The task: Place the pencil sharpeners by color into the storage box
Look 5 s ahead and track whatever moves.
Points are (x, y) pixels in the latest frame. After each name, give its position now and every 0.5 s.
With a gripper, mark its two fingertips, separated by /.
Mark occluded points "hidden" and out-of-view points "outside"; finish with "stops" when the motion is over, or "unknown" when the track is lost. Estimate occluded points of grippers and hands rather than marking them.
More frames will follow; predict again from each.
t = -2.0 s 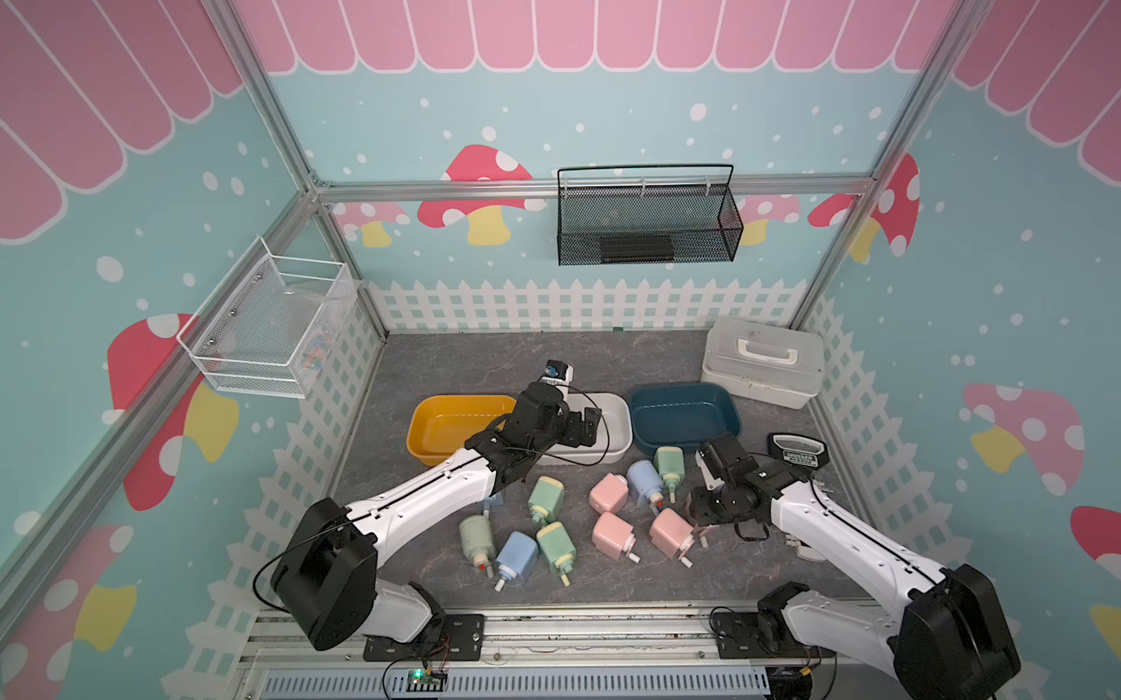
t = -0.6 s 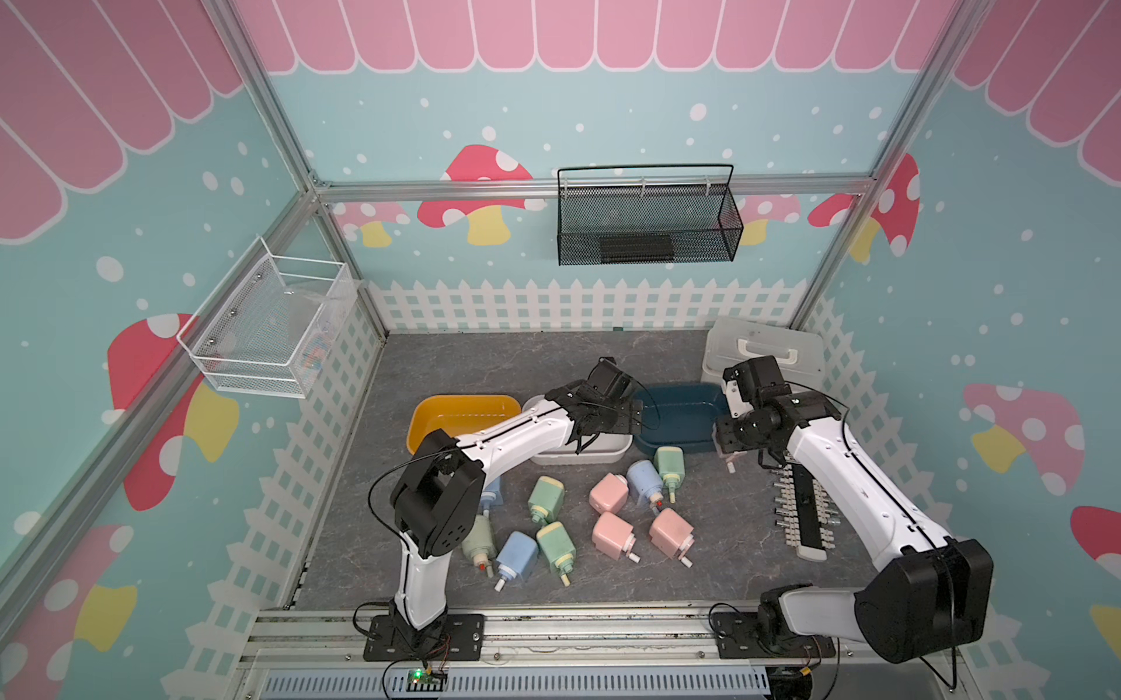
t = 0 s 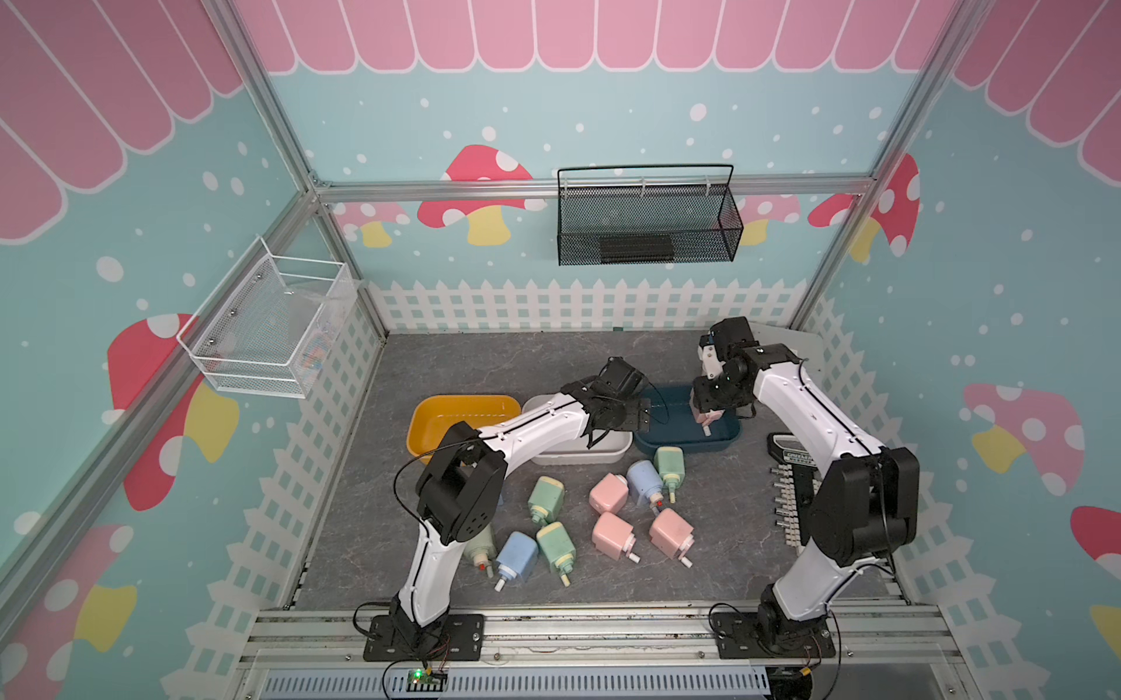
robot's right gripper: (698, 403)/(721, 399) (698, 401)/(719, 397) (702, 410)/(724, 407) (705, 412)/(726, 408) (705, 415)/(726, 411) (704, 419)/(730, 413) (695, 420)/(735, 410) stops

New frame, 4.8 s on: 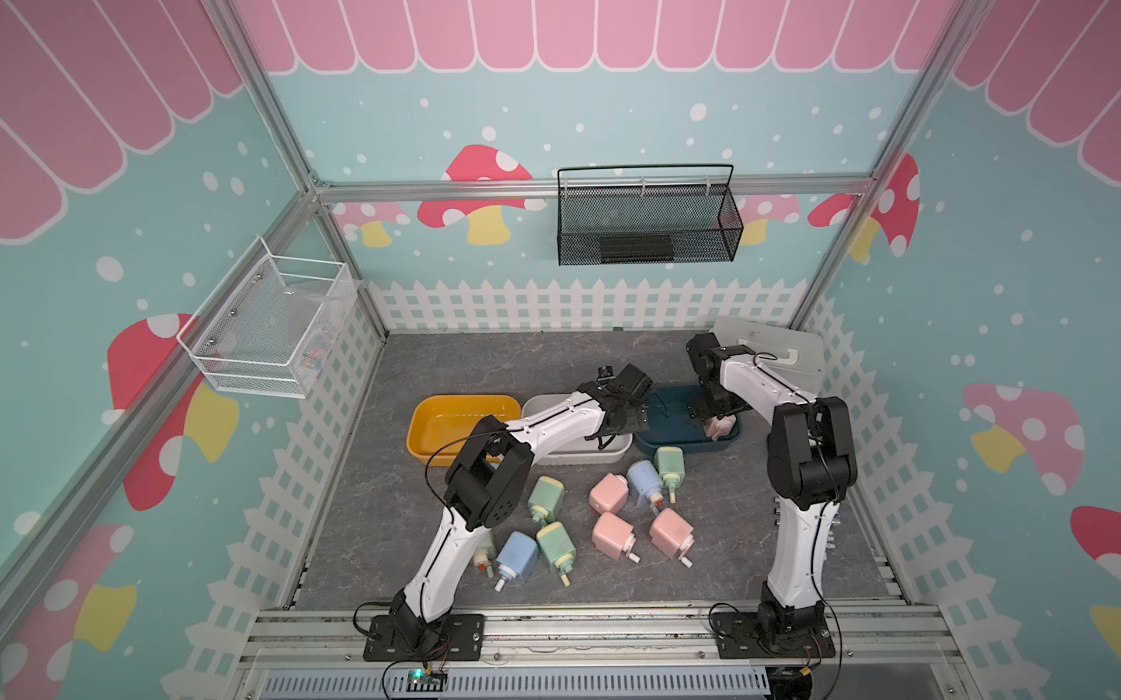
robot's left gripper: (599, 427)/(638, 420) (601, 428)/(641, 422) (617, 416)/(658, 418) (625, 409)/(667, 412) (605, 412)/(647, 413) stops
robot's right gripper: (705, 422)/(744, 409) (700, 424)/(739, 410) (692, 412)/(734, 401) (684, 441)/(726, 433) (663, 490)/(699, 483) (656, 517)/(690, 510) (649, 535)/(684, 526) (653, 544)/(690, 533) (650, 539)/(688, 516) (654, 541)/(682, 522) (656, 538)/(676, 524)

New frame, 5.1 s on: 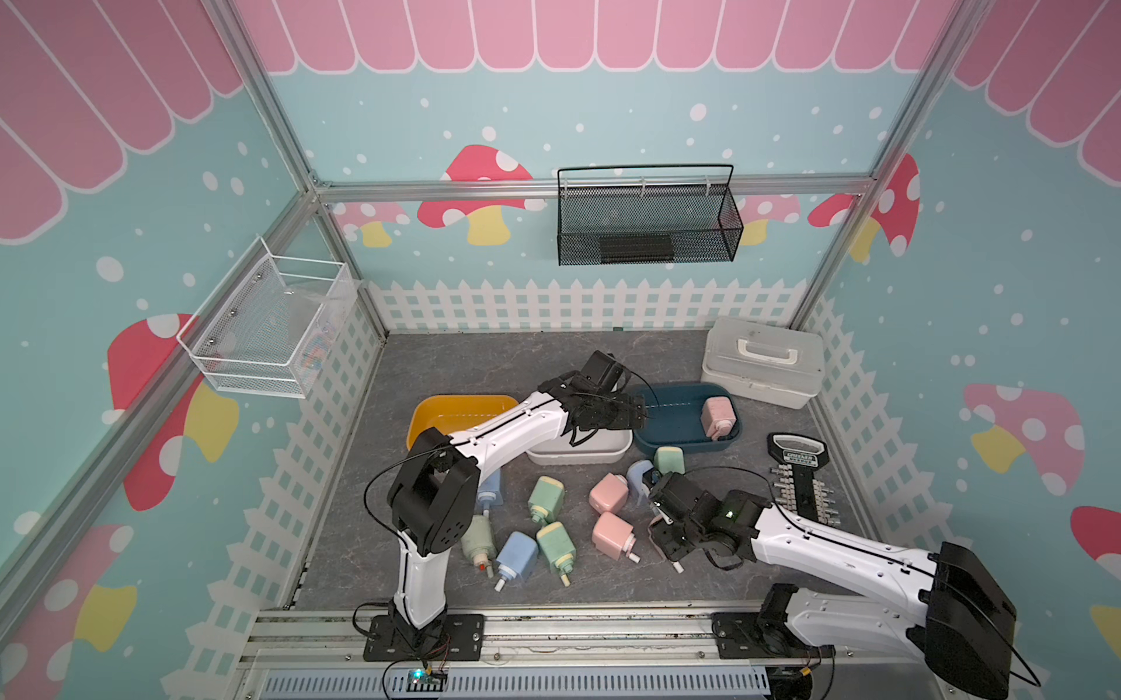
pink pencil sharpener: (667, 535) (671, 541) (685, 511) (698, 481) (706, 448) (694, 424) (683, 412) (686, 413) (689, 418) stops
robot's right gripper: (656, 537)/(676, 524) (659, 543)/(679, 529) (671, 524)/(693, 511) (701, 491)/(727, 483) (699, 439)/(725, 432) (678, 417)/(702, 412) (671, 404)/(694, 400) (673, 409)/(694, 404) stops

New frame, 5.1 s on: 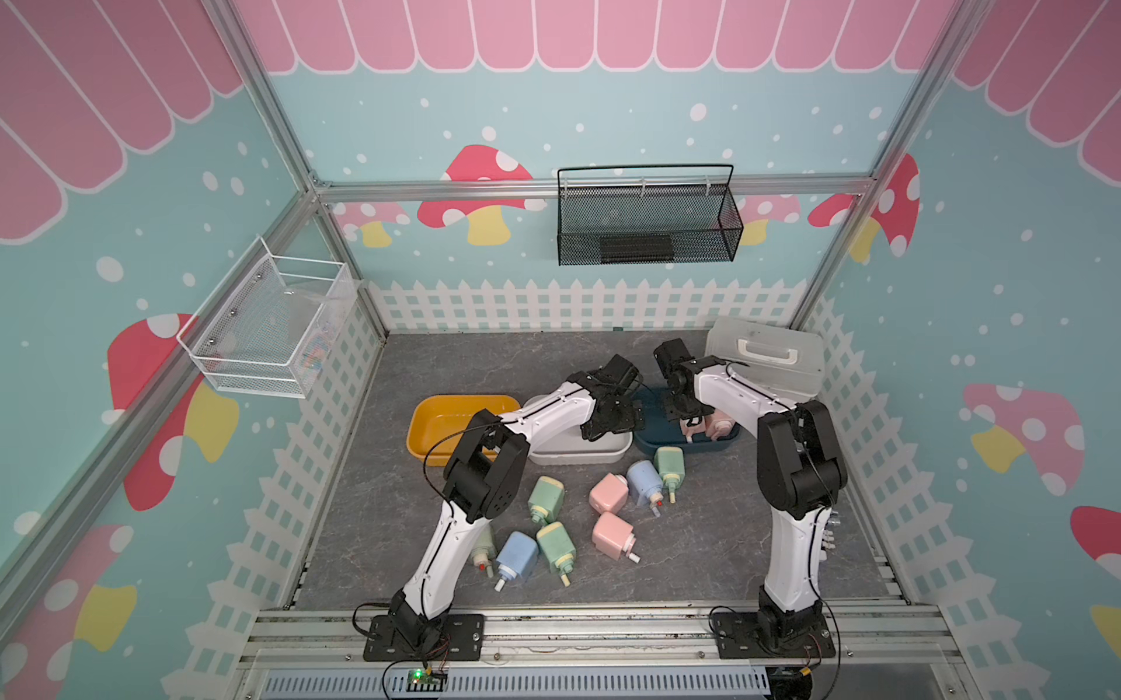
robot's left gripper: (601, 432)/(639, 425) (601, 432)/(639, 425) (601, 432)/(639, 425) (601, 432)/(639, 425) (601, 432)/(639, 425) (601, 433)/(639, 426) (601, 433)/(639, 426) (601, 433)/(640, 426) (585, 428)/(626, 423) (568, 440)/(610, 439) (573, 433)/(615, 432)
robot's right gripper: (678, 414)/(701, 409) (674, 417)/(702, 411) (675, 412)/(704, 406) (674, 412)/(715, 403) (681, 415)/(721, 404) (685, 416)/(724, 404) (681, 418)/(721, 405) (683, 412)/(726, 403) (683, 405)/(729, 400) (654, 431)/(692, 417) (626, 499)/(651, 469)

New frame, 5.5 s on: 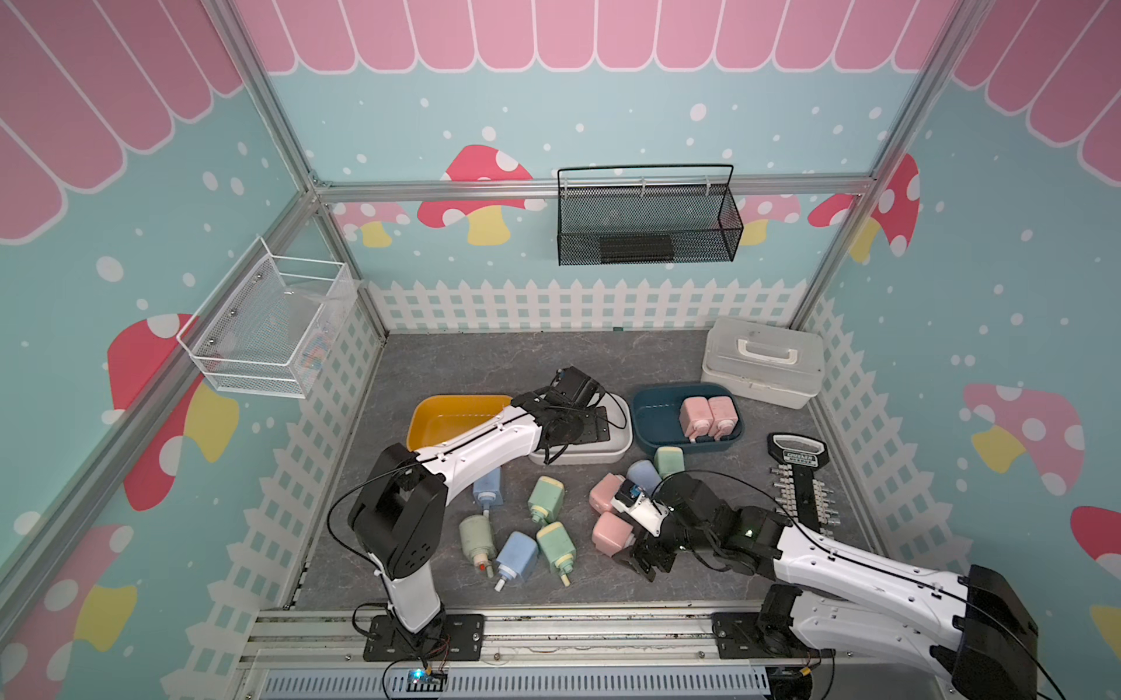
pink pencil sharpener: (613, 535) (610, 537) (607, 538) (610, 539) (619, 533) (639, 504) (655, 468) (661, 441) (663, 418) (666, 411) (666, 405)
robot's left gripper: (562, 433)/(603, 427) (559, 435)/(600, 428) (556, 435)/(597, 427) (557, 436)/(598, 428) (560, 436)/(601, 428) (567, 433)/(606, 424) (572, 429)/(612, 421) (588, 429)/(626, 421) (601, 425)/(639, 416) (606, 430)/(643, 422) (609, 432)/(646, 423)
robot's right gripper: (614, 557)/(634, 518) (604, 561)/(622, 524) (601, 554)/(613, 528) (600, 553)/(611, 529) (613, 549)/(624, 523) (633, 517)/(647, 494) (644, 475)/(664, 460) (659, 437)/(682, 431) (655, 410)/(678, 407) (655, 411)/(678, 408) (654, 402)/(677, 398)

